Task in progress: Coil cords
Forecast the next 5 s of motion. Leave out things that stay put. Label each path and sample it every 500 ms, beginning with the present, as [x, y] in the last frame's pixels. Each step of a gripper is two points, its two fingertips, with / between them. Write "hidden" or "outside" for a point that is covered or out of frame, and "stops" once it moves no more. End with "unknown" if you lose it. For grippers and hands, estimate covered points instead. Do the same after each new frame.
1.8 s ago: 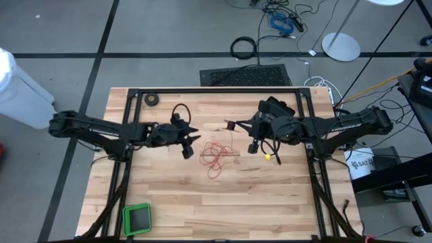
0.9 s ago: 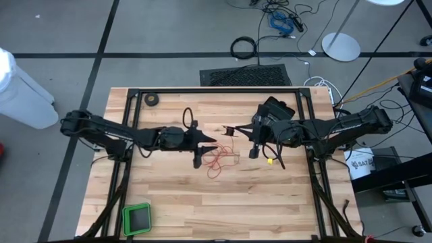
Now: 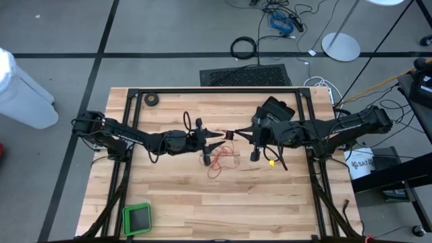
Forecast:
black wire spool: [229, 135] [229, 136] [229, 137] [231, 136] [233, 130] [227, 122] [221, 124] [221, 129] [226, 135] [226, 147] [225, 153]
robot's left gripper: [224, 135]/[225, 142] [224, 133]/[225, 140] [227, 136]/[228, 141] [225, 137]/[225, 137] [217, 137]/[217, 137] [220, 157]/[220, 157] [227, 156]/[227, 156] [222, 149]/[222, 152] [210, 138]/[211, 147] [207, 146]/[206, 156] [212, 151]/[212, 161]
robot's right gripper: [235, 131]/[235, 131] [235, 131]/[235, 131] [234, 133]/[234, 133] [235, 134]/[235, 134] [238, 128]/[238, 128] [232, 118]/[232, 118] [225, 122]/[225, 122] [226, 128]/[226, 128] [232, 134]/[232, 134] [229, 151]/[229, 151] [229, 151]/[229, 151]

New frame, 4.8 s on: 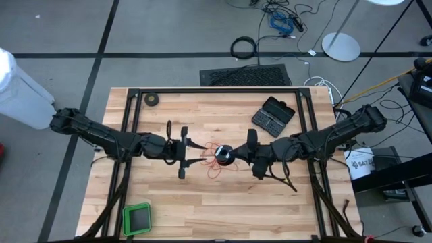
black wire spool: [225, 155] [225, 151] [225, 149] [226, 149] [226, 147] stops
robot's left gripper: [208, 149]/[207, 159] [217, 147]/[218, 156] [211, 140]/[212, 149] [212, 142]/[212, 151] [211, 137]/[212, 146] [220, 142]/[221, 151] [226, 149]/[226, 157] [226, 152]/[226, 160] [226, 152]/[226, 160] [226, 150]/[226, 158] [226, 153]/[226, 155]
robot's right gripper: [229, 153]/[229, 153] [229, 150]/[229, 150] [230, 149]/[230, 149] [230, 148]/[230, 148] [231, 145]/[231, 145] [231, 146]/[231, 146] [231, 146]/[231, 146] [230, 143]/[230, 143] stops

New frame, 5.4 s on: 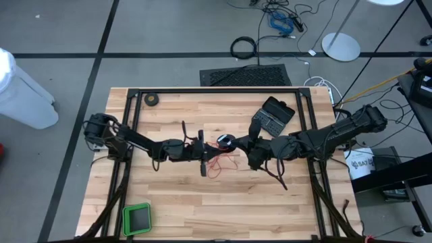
black wire spool: [226, 143] [228, 137] [225, 130] [225, 130] [221, 132] [218, 135] [218, 142] stops
robot's left gripper: [224, 151]/[224, 151] [217, 153]/[217, 153] [230, 172]/[230, 172] [231, 172]/[230, 180] [203, 165]/[201, 173] [190, 144]/[190, 152] [198, 143]/[201, 151] [200, 149]/[202, 158] [210, 152]/[211, 161] [210, 145]/[212, 153] [210, 145]/[212, 153]
robot's right gripper: [231, 141]/[231, 141] [233, 135]/[233, 135] [230, 128]/[230, 128] [230, 128]/[230, 128] [227, 129]/[227, 129] [224, 131]/[224, 131] [224, 138]/[224, 138] stops

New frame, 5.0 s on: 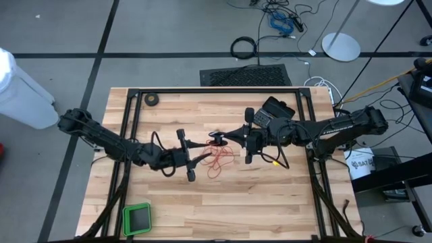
robot's left gripper: [210, 145]/[212, 153] [209, 144]/[211, 152] [208, 139]/[211, 146] [205, 141]/[207, 146] [207, 147]/[207, 152] [210, 136]/[212, 141] [213, 138]/[214, 143] [213, 141]/[213, 141] [212, 138]/[212, 138] [212, 144]/[212, 144] [212, 151]/[212, 151]
robot's right gripper: [224, 136]/[224, 136] [224, 136]/[224, 136] [224, 136]/[224, 136] [224, 135]/[224, 135] [225, 130]/[225, 130] [224, 132]/[224, 132] [225, 134]/[225, 134] [225, 133]/[225, 133] [228, 133]/[230, 127] [228, 144]/[229, 137] [228, 145]/[229, 138]

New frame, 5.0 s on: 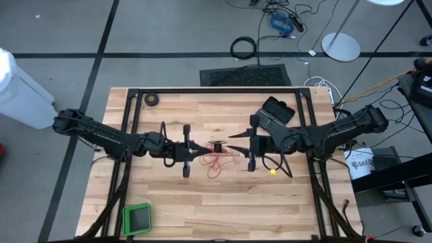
black wire spool: [217, 147] [218, 147] [218, 147] [218, 142] [218, 137] [218, 134] [218, 132] [218, 134] [218, 134] [218, 133] [217, 124]
robot's left gripper: [212, 151]/[212, 151] [212, 151]/[212, 151] [212, 151]/[212, 151] [212, 150]/[212, 150] [198, 141]/[198, 146] [207, 148]/[208, 154] [213, 145]/[215, 150] [216, 148]/[218, 153] [217, 150]/[218, 153] [216, 142]/[216, 143] [222, 133]/[222, 133]
robot's right gripper: [228, 145]/[229, 138] [227, 147]/[228, 139] [224, 143]/[224, 137] [223, 142]/[223, 142] [224, 133]/[224, 133] [225, 127]/[225, 127] [225, 129]/[225, 129] [225, 130]/[225, 129] [225, 130]/[225, 130] [225, 129]/[225, 129] [225, 121]/[225, 121]

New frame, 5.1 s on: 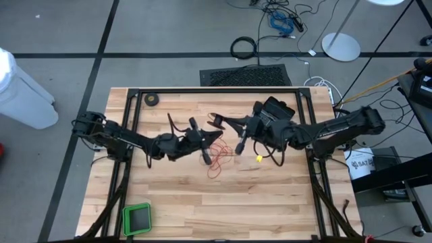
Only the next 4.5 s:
black wire spool: [217, 122] [217, 115] [219, 120] [221, 130] [219, 141] [219, 139] [219, 136] stops
robot's left gripper: [223, 132]/[223, 132] [226, 136]/[226, 136] [221, 137]/[221, 137] [210, 137]/[210, 137] [207, 146]/[207, 146] [207, 145]/[208, 150] [205, 155]/[206, 159] [216, 154]/[218, 162] [217, 150]/[221, 159] [219, 152]/[223, 160]
robot's right gripper: [225, 119]/[225, 119] [224, 114]/[224, 114] [227, 117]/[227, 117] [227, 127]/[227, 127] [224, 137]/[224, 137] [225, 135]/[225, 135] [226, 130]/[226, 130] stops

